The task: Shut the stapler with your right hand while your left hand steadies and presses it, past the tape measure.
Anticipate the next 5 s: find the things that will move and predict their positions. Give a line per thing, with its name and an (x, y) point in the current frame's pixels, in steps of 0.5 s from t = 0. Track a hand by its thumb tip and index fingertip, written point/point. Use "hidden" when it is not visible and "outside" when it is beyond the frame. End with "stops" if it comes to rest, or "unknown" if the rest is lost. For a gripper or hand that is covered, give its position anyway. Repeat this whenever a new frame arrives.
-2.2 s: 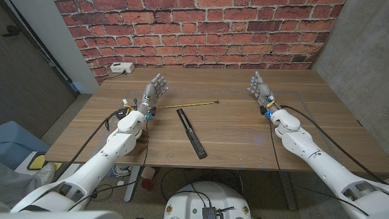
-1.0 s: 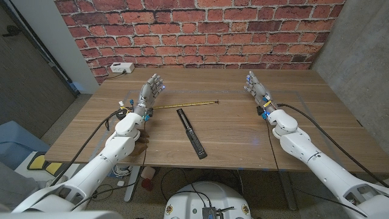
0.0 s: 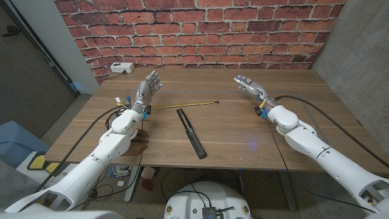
left robot hand: (146, 80)/(154, 71) (145, 79)/(153, 71) (144, 81)/(152, 72) (142, 82)/(150, 73) (140, 82)/(148, 73) (138, 83)/(147, 73) (138, 84)/(146, 75) (136, 86)/(145, 77) (135, 87)/(143, 77) stops
right robot hand: (235, 79)/(239, 76) (232, 83)/(238, 76) (230, 87)/(236, 77) (228, 89)/(234, 79) (225, 91)/(231, 79) (224, 93)/(229, 80) (222, 95)/(227, 82) (218, 99)/(224, 85) (216, 102)/(221, 88) (211, 105)/(216, 90) (208, 108)/(212, 92)

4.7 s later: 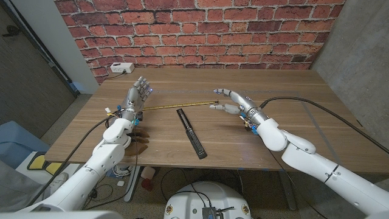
right robot hand: (210, 106)/(214, 91) (206, 109)/(210, 94) (204, 113)/(207, 97) (202, 116)/(205, 100) (200, 118)/(204, 101) (199, 121)/(202, 104) (197, 123)/(201, 107) (195, 125)/(200, 109) (194, 126)/(199, 110) (192, 128)/(198, 112) (191, 130)/(198, 114)

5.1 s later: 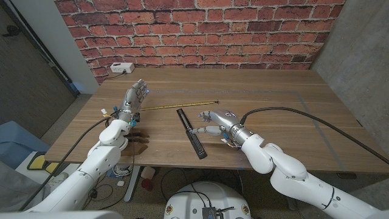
right robot hand: (190, 131)/(198, 115) (191, 133)/(198, 117) (191, 136)/(198, 119) (190, 138)/(198, 123) (189, 139)/(198, 125) (187, 141)/(198, 128) (186, 143)/(198, 129) (187, 144)/(199, 130) (188, 145)/(200, 131) stops

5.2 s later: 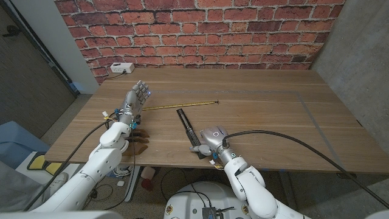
black stapler: (192, 134) (191, 134) (190, 134) (189, 133) (190, 132) (190, 132) (190, 132) (191, 132) (193, 131) (194, 129) (193, 126)
right robot hand: (190, 148)/(200, 133) (190, 148)/(198, 133) (191, 148)/(196, 133) (193, 146)/(195, 133) (193, 144)/(196, 132) (194, 144)/(197, 132) (194, 144)/(197, 132) (196, 144)/(199, 132) (198, 143)/(201, 131) (199, 141)/(203, 130) (199, 139)/(203, 127)

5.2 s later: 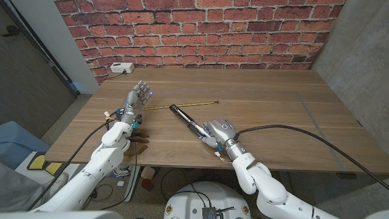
black stapler: (193, 125) (196, 122) (198, 119) (199, 117) (200, 115) (201, 112) (202, 108) (203, 105) (204, 101) (205, 97) (205, 93)
left robot hand: (133, 90)/(141, 81) (135, 90)/(144, 81) (138, 91)/(146, 81) (140, 90)/(148, 80) (142, 89)/(149, 79) (143, 88)/(150, 77) (143, 88)/(150, 78) (146, 87)/(154, 77) (147, 87)/(156, 76) (149, 86)/(160, 76) (152, 87)/(164, 75)
right robot hand: (199, 137)/(203, 126) (202, 134)/(205, 123) (205, 131)/(207, 120) (208, 129)/(210, 118) (212, 126)/(212, 115) (214, 123)/(213, 112) (214, 118)/(213, 108) (217, 114)/(215, 104) (217, 111)/(217, 100) (218, 107)/(218, 97) (218, 102)/(218, 93)

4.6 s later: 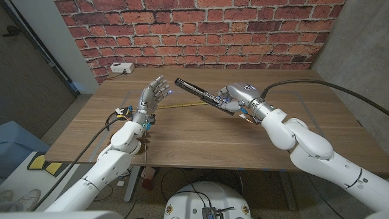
black stapler: (205, 96) (205, 92) (205, 85) (206, 78) (205, 76) (204, 75) (203, 76) stops
left robot hand: (150, 86)/(161, 76) (153, 87)/(165, 75) (159, 85)/(173, 75) (167, 83)/(182, 74) (172, 82)/(190, 74) (175, 82)/(193, 75) (180, 82)/(195, 76) (185, 82)/(198, 78) (189, 82)/(201, 79) (190, 83)/(202, 80) (191, 85)/(204, 82)
right robot hand: (218, 106)/(218, 96) (218, 101)/(218, 92) (219, 95)/(219, 86) (220, 88)/(220, 78) (219, 86)/(219, 76) (219, 85)/(218, 76) (219, 85)/(218, 77) stops

